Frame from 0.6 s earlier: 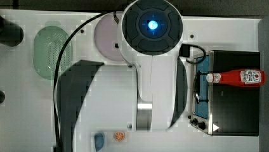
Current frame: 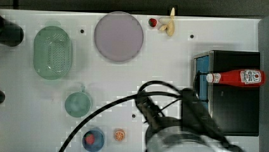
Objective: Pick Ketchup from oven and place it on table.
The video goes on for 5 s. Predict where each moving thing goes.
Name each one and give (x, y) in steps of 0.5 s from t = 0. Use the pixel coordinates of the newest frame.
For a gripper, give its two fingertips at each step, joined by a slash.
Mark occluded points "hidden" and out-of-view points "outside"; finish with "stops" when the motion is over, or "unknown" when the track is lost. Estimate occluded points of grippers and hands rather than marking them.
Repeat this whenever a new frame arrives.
gripper: (167, 132)/(146, 102) (210, 108)/(202, 78) (237, 112)/(236, 88) (259, 99)/(260, 74) (240, 93)/(241, 73) (237, 90)/(239, 74) (243, 90)/(245, 74) (252, 89)/(251, 70) (214, 74)/(206, 51) (144, 75)/(133, 59) (142, 91)/(132, 78)

